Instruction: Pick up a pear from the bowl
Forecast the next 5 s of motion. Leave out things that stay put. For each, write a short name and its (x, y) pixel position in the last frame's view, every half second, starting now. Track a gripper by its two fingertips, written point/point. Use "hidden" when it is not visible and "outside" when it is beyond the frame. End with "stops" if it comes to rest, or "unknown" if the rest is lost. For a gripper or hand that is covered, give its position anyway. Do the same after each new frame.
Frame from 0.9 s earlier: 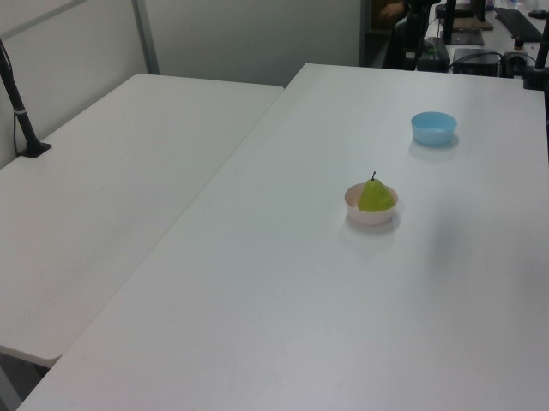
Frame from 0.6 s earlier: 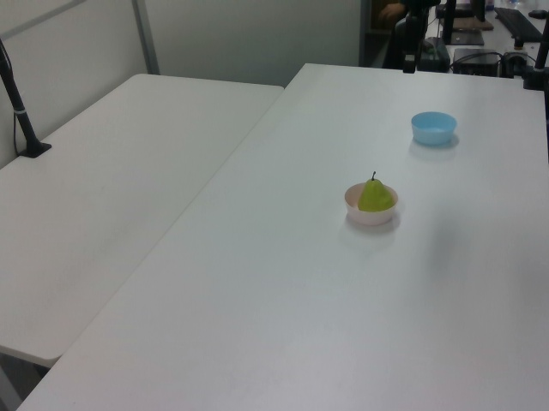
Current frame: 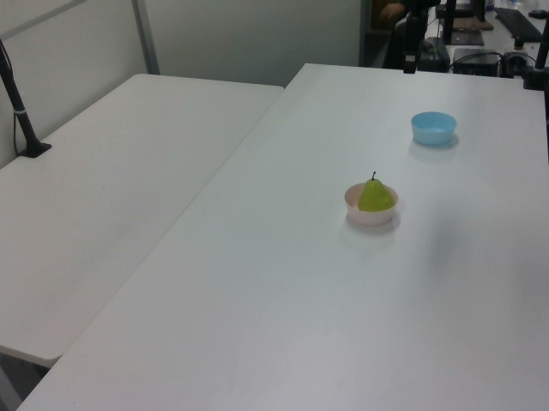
green pear: (375, 198) (375, 198) (375, 198) (375, 198) (375, 199) (374, 195) (367, 149) (367, 108) (370, 119) (369, 131) (368, 140)
gripper: (414, 60)/(409, 74) (400, 89)/(407, 106) (374, 140)/(380, 160) (373, 173)/(375, 195) (370, 192)/(372, 209) (369, 190)/(369, 204) (363, 145)/(361, 158) (364, 101)/(361, 112) (373, 99)/(371, 108) (366, 126)/(364, 135) (366, 138)/(363, 147)

